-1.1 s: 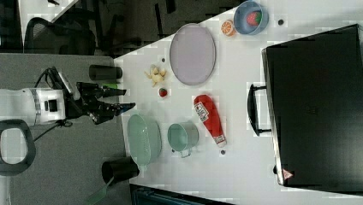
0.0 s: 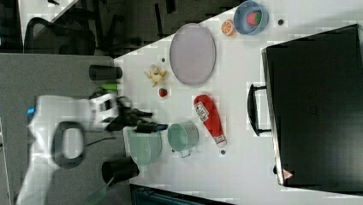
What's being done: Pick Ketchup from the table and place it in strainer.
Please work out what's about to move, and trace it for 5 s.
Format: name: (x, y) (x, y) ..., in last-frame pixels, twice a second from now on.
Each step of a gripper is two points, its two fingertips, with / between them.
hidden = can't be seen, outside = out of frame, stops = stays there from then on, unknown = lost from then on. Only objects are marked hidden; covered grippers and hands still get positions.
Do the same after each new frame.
red ketchup bottle: (210, 118) (210, 118) (210, 120) (209, 127) (204, 123) (179, 129) (151, 138) (123, 146) (131, 142) (140, 138) (144, 139)
black robot gripper: (153, 114)/(167, 127) (173, 110)/(184, 115) (192, 108)/(200, 109) (208, 117)/(217, 118) (207, 115)/(215, 115) (183, 121)/(190, 121) (156, 129)/(162, 130) (128, 138)/(133, 138) (132, 141)/(136, 143) (137, 144)/(139, 147) (138, 141)/(133, 145)

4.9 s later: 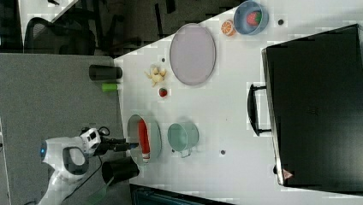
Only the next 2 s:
black robot gripper: (138, 144)/(131, 147) (139, 128)/(141, 142) (139, 112)/(151, 136) (123, 117)/(136, 142) (112, 121)/(125, 146)

